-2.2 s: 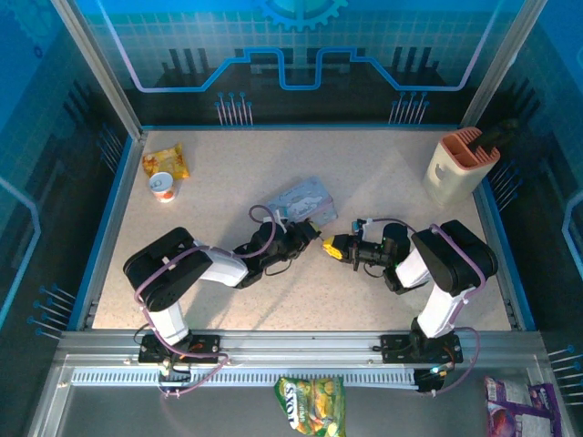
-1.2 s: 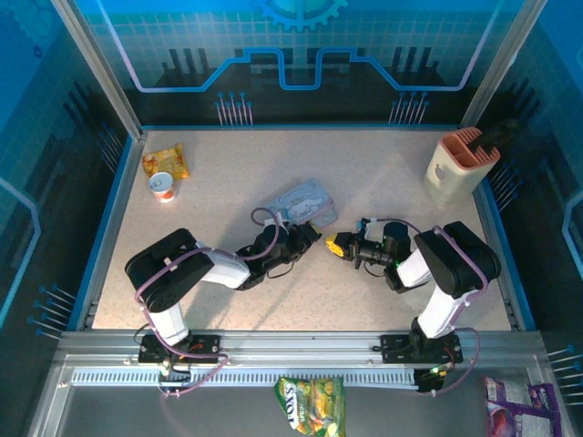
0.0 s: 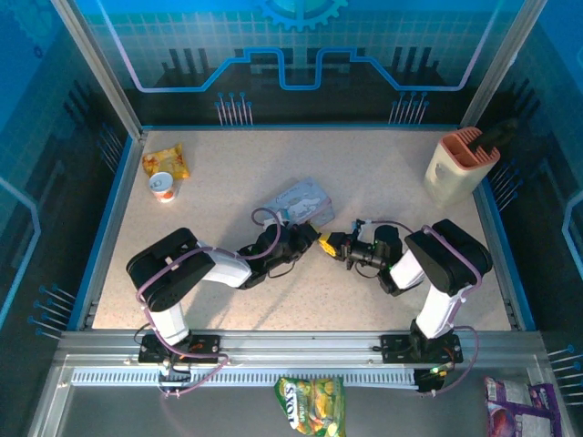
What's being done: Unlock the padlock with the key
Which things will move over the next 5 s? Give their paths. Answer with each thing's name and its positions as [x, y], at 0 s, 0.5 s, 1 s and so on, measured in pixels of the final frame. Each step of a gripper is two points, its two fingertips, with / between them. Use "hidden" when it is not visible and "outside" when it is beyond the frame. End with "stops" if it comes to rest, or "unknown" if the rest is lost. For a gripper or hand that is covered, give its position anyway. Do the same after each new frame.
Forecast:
light blue and pink tin box: [301, 207] [304, 209] [305, 213] [306, 216] [306, 219] [305, 219] [304, 220] stops
small black padlock: [315, 235] [318, 236] [318, 240] [318, 245] [317, 249] [314, 250] [310, 251] [308, 252] stops
small silver key: [319, 239] [322, 239] [322, 244] [323, 249] [323, 254] [318, 256] [314, 259] hidden hidden hidden hidden
robot's left gripper: [317, 234]/[319, 232] [318, 234]/[320, 232] [321, 241]/[323, 239] [320, 246]/[321, 244] [317, 245]/[318, 243] [313, 245]/[315, 243] [309, 246]/[310, 245] stops
robot's right gripper: [321, 240]/[321, 240] [323, 238]/[323, 245] [329, 243]/[331, 249] [326, 246]/[327, 249] [327, 247]/[329, 251] [324, 252]/[333, 249] [315, 268]/[323, 259] [314, 267]/[321, 257] [310, 268]/[316, 259] [311, 263]/[317, 255] [311, 261]/[316, 255]

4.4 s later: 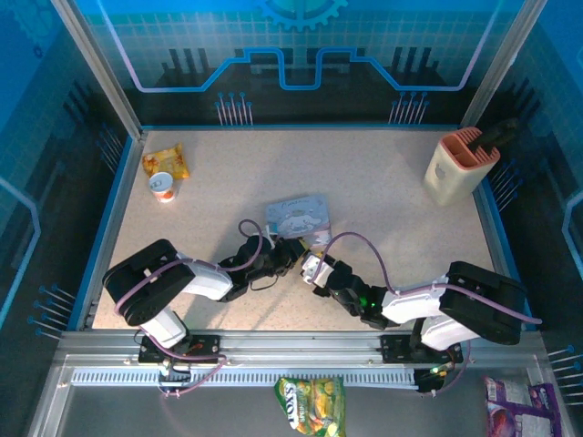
robot's left gripper: [306, 249]/[307, 247] [307, 250]/[308, 248] [308, 250]/[309, 249] [308, 250]/[309, 248] [308, 247]/[309, 245] [307, 253]/[309, 251] [299, 252]/[305, 247] [290, 247]/[298, 241] [283, 246]/[293, 240] [256, 232]/[273, 226] [252, 237]/[269, 231]
robot's right gripper: [311, 264]/[317, 256] [311, 262]/[316, 255] [312, 259]/[315, 256] [313, 258]/[314, 258] [313, 257]/[313, 257] [312, 264]/[312, 264] [313, 269]/[313, 269] [315, 268]/[317, 268] [317, 264]/[324, 264] [314, 253]/[325, 252] [314, 236]/[324, 235]

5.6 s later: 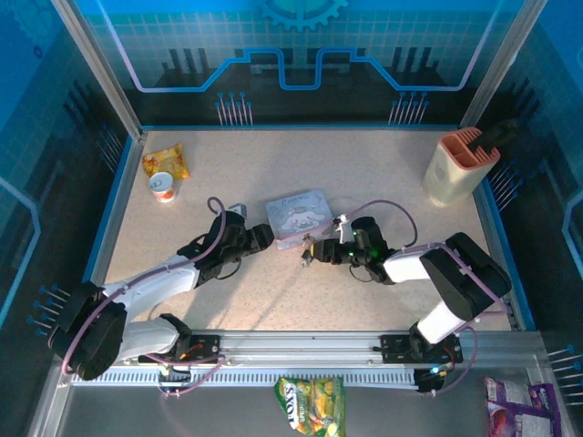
robot's left gripper: [252, 238]/[269, 232] [258, 237]/[275, 232] [258, 237]/[275, 231] [258, 237]/[275, 231] [258, 236]/[275, 230] [258, 236]/[275, 231] [258, 237]/[275, 231] [259, 238]/[275, 232] [260, 239]/[276, 233] [261, 236]/[277, 230] [274, 230]/[292, 225]
robot's right gripper: [312, 249]/[321, 248] [304, 249]/[314, 248] [300, 254]/[312, 251] [296, 257]/[311, 252] [297, 258]/[312, 252] [301, 256]/[310, 252] [305, 254]/[313, 252] [313, 249]/[321, 249] [322, 248]/[329, 248] [319, 247]/[332, 246] [341, 239]/[357, 238]

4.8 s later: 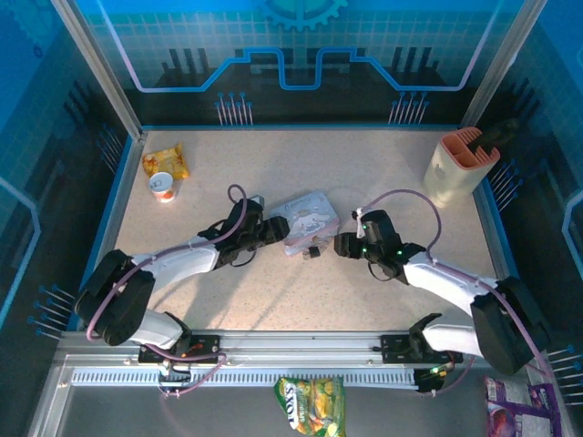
light blue and pink tin box: [305, 223] [319, 213] [330, 201] [341, 187] [348, 179] stops
robot's left gripper: [268, 232]/[285, 226] [286, 222]/[303, 217] [309, 194]/[327, 191] [317, 175]/[336, 172] [279, 162]/[310, 161] [194, 198]/[230, 193] [190, 214]/[227, 216] [191, 215]/[225, 220] [194, 208]/[226, 212] [186, 201]/[217, 200] [186, 202]/[218, 201]
robot's right gripper: [338, 240]/[353, 239] [348, 237]/[366, 236] [360, 240]/[379, 240] [365, 243]/[384, 244] [370, 239]/[391, 242] [368, 225]/[397, 223] [364, 233]/[395, 220] [369, 231]/[401, 221] [371, 225]/[405, 215] [371, 216]/[404, 208] [371, 212]/[403, 205]

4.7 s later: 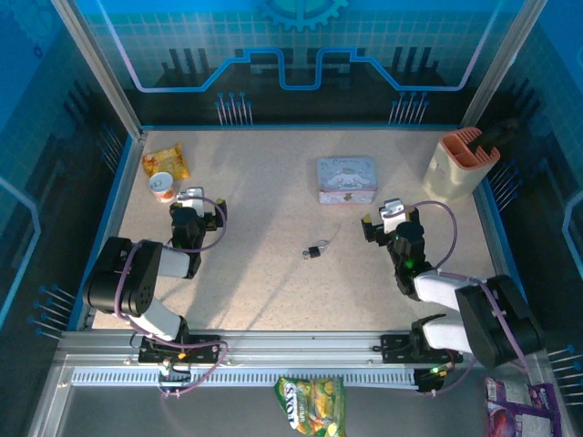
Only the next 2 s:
robot's right gripper: [370, 215]/[403, 208] [377, 206]/[408, 202] [382, 203]/[413, 202] stops

